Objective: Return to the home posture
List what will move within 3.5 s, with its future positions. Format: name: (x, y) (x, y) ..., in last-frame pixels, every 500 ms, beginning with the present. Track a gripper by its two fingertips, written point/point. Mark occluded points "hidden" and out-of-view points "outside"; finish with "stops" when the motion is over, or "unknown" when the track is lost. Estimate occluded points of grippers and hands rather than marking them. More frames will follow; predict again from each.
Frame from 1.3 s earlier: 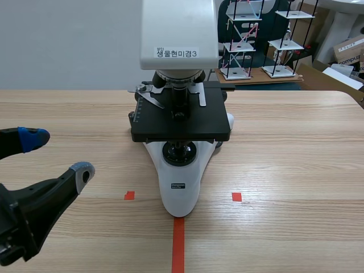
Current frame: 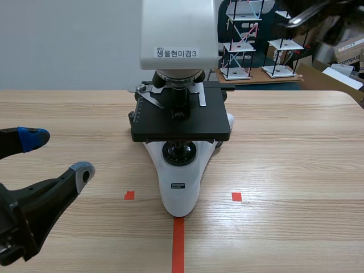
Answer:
right gripper: outside (313, 89)/(264, 134) (295, 158)/(260, 225) (295, 154)/(260, 220) (295, 150)/(260, 215) stops

